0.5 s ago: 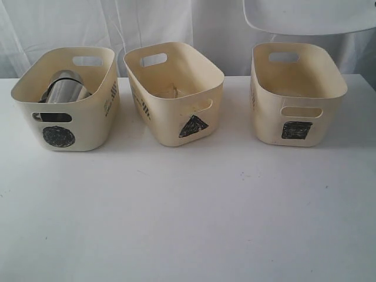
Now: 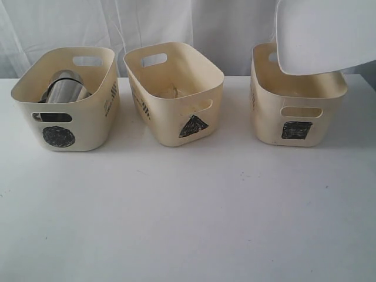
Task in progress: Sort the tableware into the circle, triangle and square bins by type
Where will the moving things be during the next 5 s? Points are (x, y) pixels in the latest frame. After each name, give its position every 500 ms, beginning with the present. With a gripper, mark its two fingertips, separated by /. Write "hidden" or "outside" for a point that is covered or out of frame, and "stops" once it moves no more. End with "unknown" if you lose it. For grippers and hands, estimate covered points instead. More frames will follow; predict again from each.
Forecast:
white square plate: (329, 32) (325, 45) (322, 59) (318, 72) stops
robot's right gripper: outside outside (369, 34)/outside outside outside outside outside outside outside outside outside

